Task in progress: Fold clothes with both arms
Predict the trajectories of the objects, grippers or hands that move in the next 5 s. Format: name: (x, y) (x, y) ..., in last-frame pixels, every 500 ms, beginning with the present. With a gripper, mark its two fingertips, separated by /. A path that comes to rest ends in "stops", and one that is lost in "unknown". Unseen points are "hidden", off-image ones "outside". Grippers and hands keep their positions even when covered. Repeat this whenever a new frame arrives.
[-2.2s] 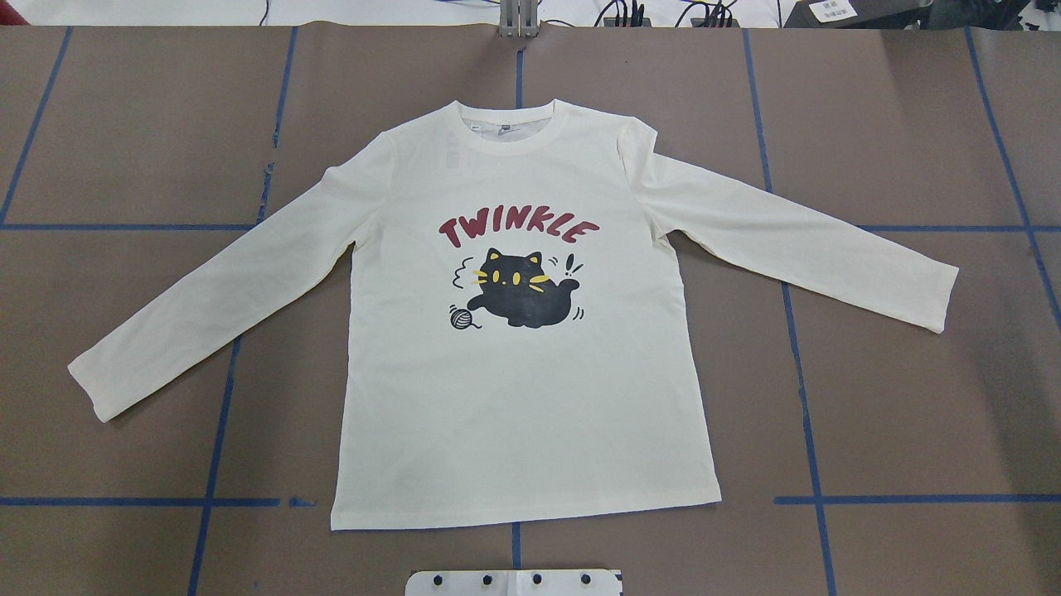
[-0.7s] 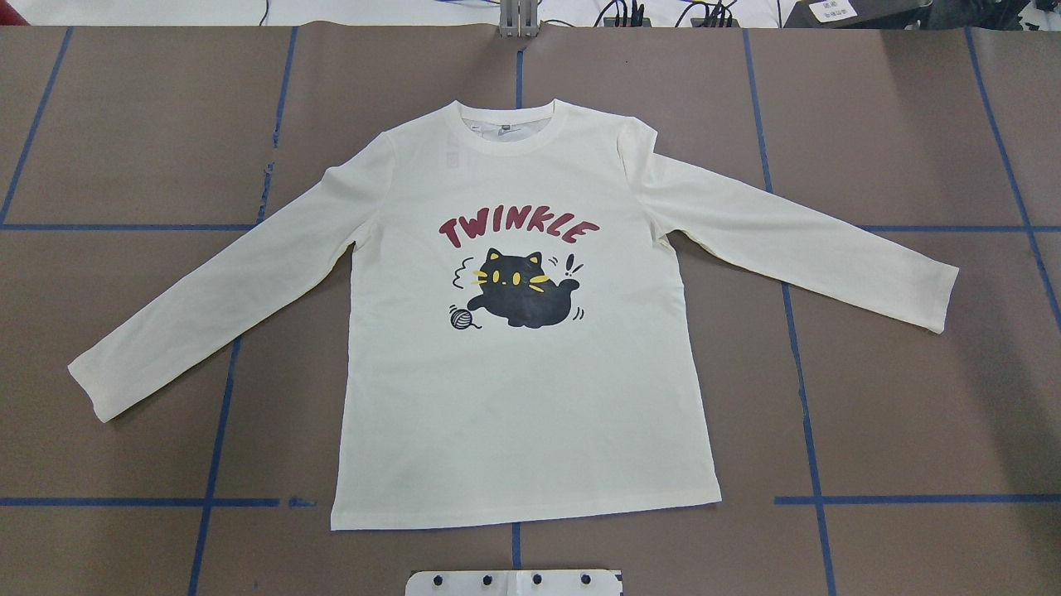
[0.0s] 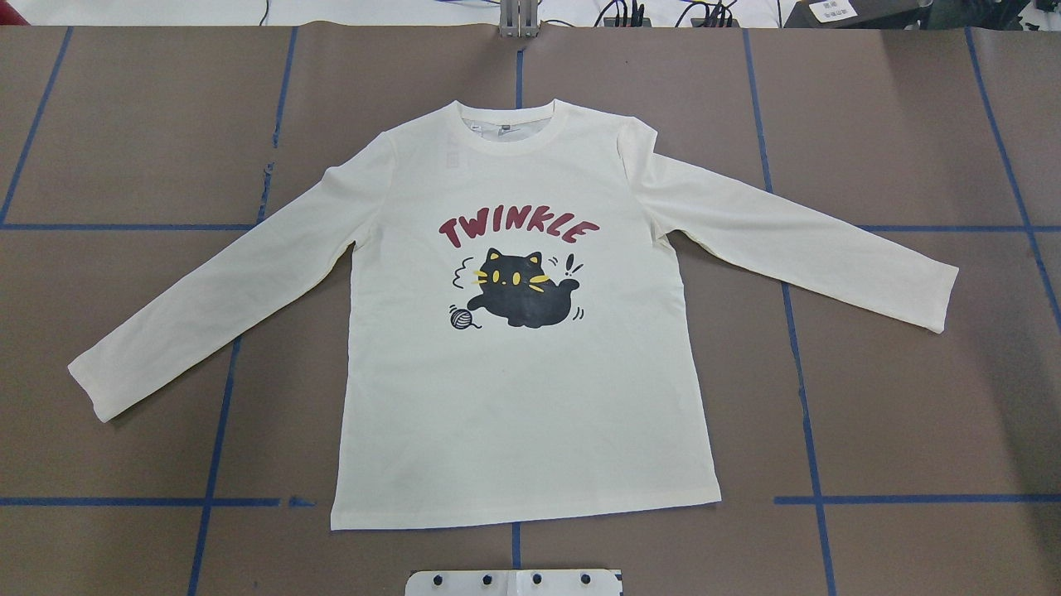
white long-sleeve cat shirt: (511, 310) (511, 310) (511, 310) (511, 310) (511, 310) (511, 310) (508, 309) (499, 308) (487, 308) (478, 311) (474, 315)
robot's right gripper: outside (1013, 260)/outside (943, 261)/(981, 261) (929, 267)/(964, 266) (930, 269)/(961, 269) (933, 263)/(936, 263) (906, 236)/(907, 236) (811, 157)/(812, 157) (655, 89)/(656, 89) (484, 108)/(485, 109) (404, 161)/(405, 161)

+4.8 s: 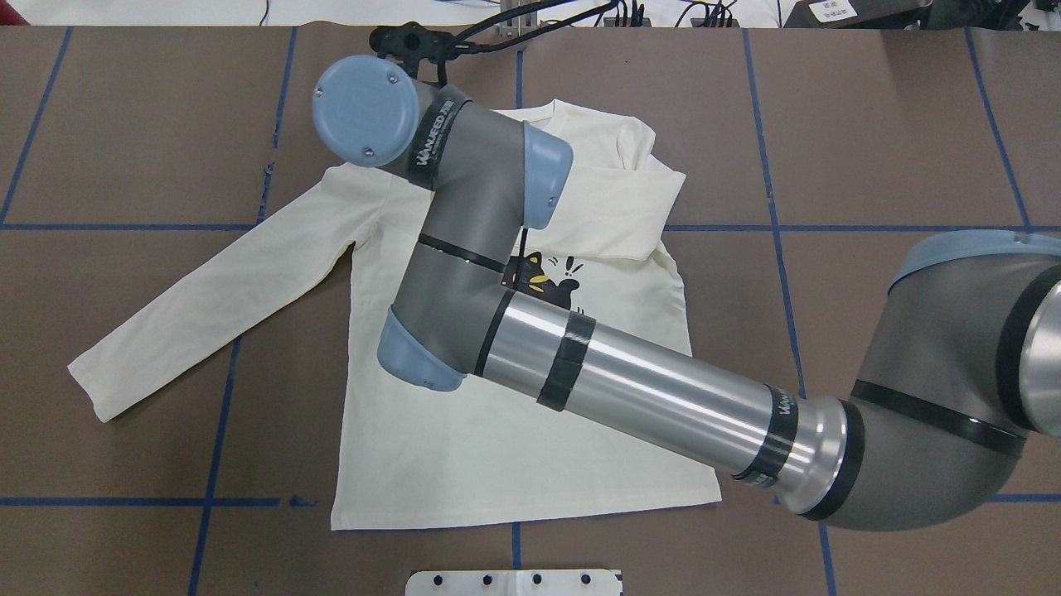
robot's left gripper: outside outside outside outside outside outside (35, 331)/(82, 364) (80, 377)/(126, 408) (91, 395)/(130, 423) (110, 405)/(115, 408) (124, 350)/(125, 351)
robot's right gripper: (436, 148)/(437, 148) (372, 166)/(373, 167) (326, 160)/(366, 170) (328, 115)/(398, 133) (458, 79)/(531, 83) (647, 90)/(716, 78) (810, 117)/(869, 99) (887, 136)/(944, 117) (894, 141)/(951, 121) (894, 140)/(951, 121) (904, 152)/(962, 133)

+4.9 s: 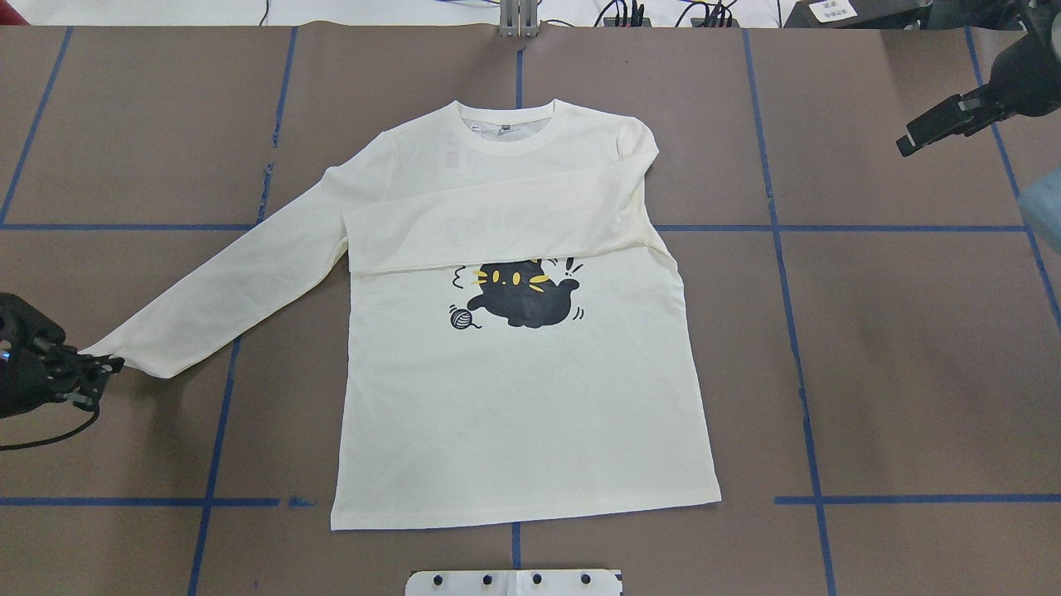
white long-sleeve cat shirt: (477, 315) (492, 315) (507, 317) (516, 320) stops
robot's left gripper: (119, 368)/(120, 369) (196, 240)/(197, 241) (356, 143)/(357, 143) (517, 124)/(519, 124) (590, 209)/(592, 209) (616, 221)/(619, 222) (631, 206)/(659, 214) (531, 172)/(591, 191) (373, 156)/(430, 185) (288, 164)/(343, 199) (280, 167)/(335, 202)
robot's right gripper: (901, 149)/(959, 130) (916, 162)/(974, 143) (928, 158)/(988, 141) (937, 153)/(997, 137) (941, 150)/(1001, 135) (941, 150)/(1002, 135) (937, 146)/(997, 130) (881, 138)/(938, 119) (733, 150)/(795, 134) (606, 176)/(666, 164) (549, 196)/(596, 190)

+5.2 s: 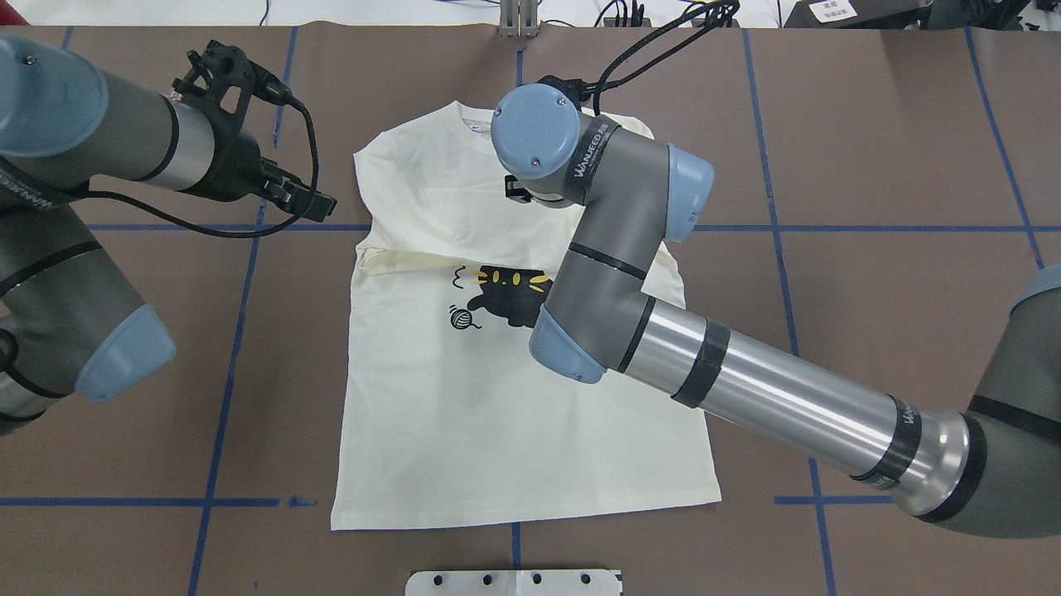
robot's left gripper: (276, 171)/(331, 206) (273, 177)/(327, 211) (270, 179)/(325, 212) (272, 180)/(327, 212) (274, 180)/(329, 212) (274, 180)/(331, 210) (274, 179)/(331, 208) (276, 189)/(336, 211) (321, 283)/(382, 283) (366, 405)/(420, 392) (336, 484)/(371, 471)
robot's right gripper: (549, 199)/(588, 195) (561, 205)/(597, 201) (569, 210)/(600, 203) (602, 200)/(602, 200) (630, 189)/(630, 189) (650, 177)/(650, 177) (630, 174)/(649, 164) (606, 182)/(665, 168) (652, 281)/(716, 288) (673, 395)/(735, 411) (695, 423)/(755, 440)

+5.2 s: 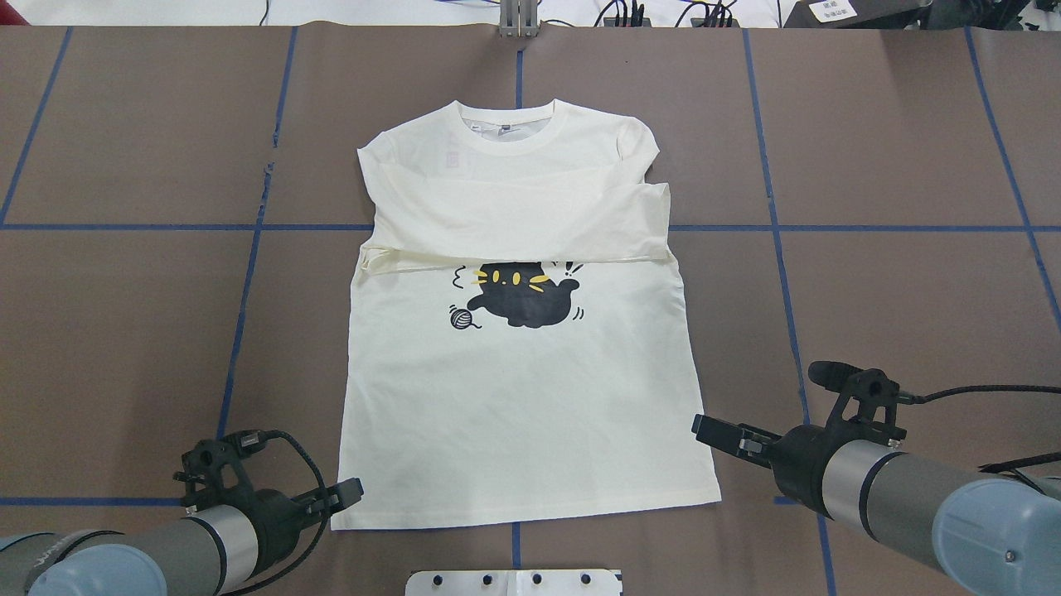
robot's left gripper: (326, 498)/(361, 485) (320, 509)/(354, 497) (325, 519)/(360, 509) (330, 522)/(363, 513) (346, 519)/(358, 516) (353, 514)/(354, 514) (359, 510)/(360, 510) (360, 501)/(361, 501) (357, 491)/(358, 491) stops
robot's right gripper: (696, 423)/(755, 440) (696, 423)/(755, 441) (695, 425)/(754, 442) (695, 425)/(754, 442) (695, 425)/(754, 442) (694, 428)/(753, 445) (705, 454)/(755, 475) (711, 479)/(757, 498) (705, 489)/(738, 503) (703, 491)/(731, 503) (707, 495)/(725, 502)

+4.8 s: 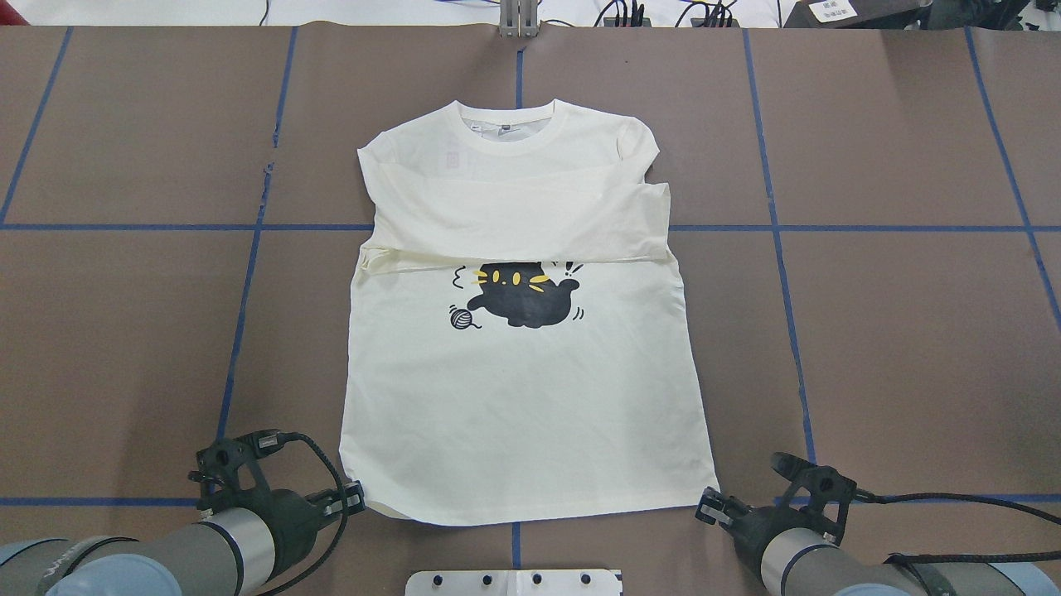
white long-sleeve cat shirt: (519, 323) (519, 323) (519, 323) (522, 341) (519, 398) (516, 342) (517, 290) stops
robot's left gripper: (358, 488)/(360, 488) (359, 489)/(360, 489) (360, 490)/(361, 490) (351, 521)/(352, 521) (287, 551)/(289, 551) (304, 401)/(306, 401) (320, 257)/(322, 257) (339, 208)/(341, 208) (356, 203)/(357, 203) (355, 206)/(357, 206) (324, 212)/(368, 218)
robot's right gripper: (705, 493)/(729, 503) (709, 498)/(716, 500) (710, 494)/(710, 494) (727, 520)/(727, 520) (763, 529)/(763, 529) (729, 398)/(729, 398) (719, 253)/(719, 253) (682, 200)/(683, 200) (666, 196)/(667, 196) (669, 201)/(676, 204) (659, 182)/(703, 194)

